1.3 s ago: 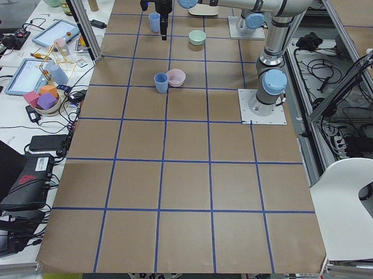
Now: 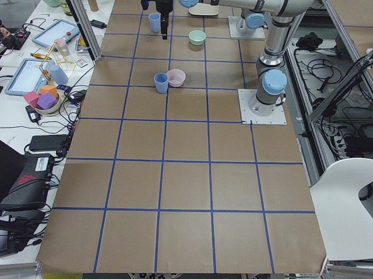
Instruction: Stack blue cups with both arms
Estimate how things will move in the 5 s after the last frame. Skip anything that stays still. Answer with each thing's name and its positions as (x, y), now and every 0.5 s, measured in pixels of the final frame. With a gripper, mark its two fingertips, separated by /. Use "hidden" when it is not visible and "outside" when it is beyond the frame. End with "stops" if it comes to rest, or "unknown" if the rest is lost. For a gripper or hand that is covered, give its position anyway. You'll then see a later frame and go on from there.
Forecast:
blue cup: (161, 83) (161, 83) (161, 83) (161, 83) (161, 83) (159, 81) (157, 78) (155, 76) (161, 62) (169, 52) (171, 51)
right gripper: (165, 40)/(165, 37) (164, 41)/(164, 39) (163, 47)/(163, 45) (164, 64)/(164, 61) (164, 78)/(165, 75) (161, 76)/(162, 73) (158, 74)/(159, 71) (155, 71)/(156, 68) (162, 57)/(162, 54) (169, 47)/(170, 44) (170, 45)/(170, 42)

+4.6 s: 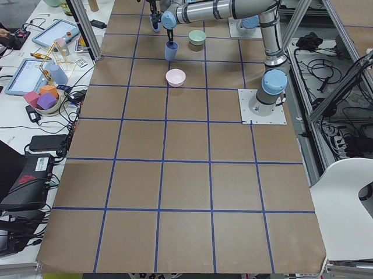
blue cup: (156, 23) (157, 20) (158, 17) (162, 15) (167, 15) (166, 24) (165, 32) (169, 36) (170, 39) (170, 43) (170, 45)
right gripper: (171, 46)/(171, 43) (170, 45)/(170, 42) (168, 44)/(168, 41) (173, 39)/(173, 36) (180, 34)/(179, 31) (175, 38)/(175, 35) (169, 41)/(170, 38) stops
left gripper: (154, 16)/(154, 14) (155, 13)/(155, 11) (157, 11)/(157, 8) (161, 9)/(161, 6) (165, 9)/(165, 6) (165, 18)/(165, 16) (164, 26)/(164, 24) (167, 29)/(167, 27) (165, 27)/(165, 25) (163, 23)/(163, 21) outside

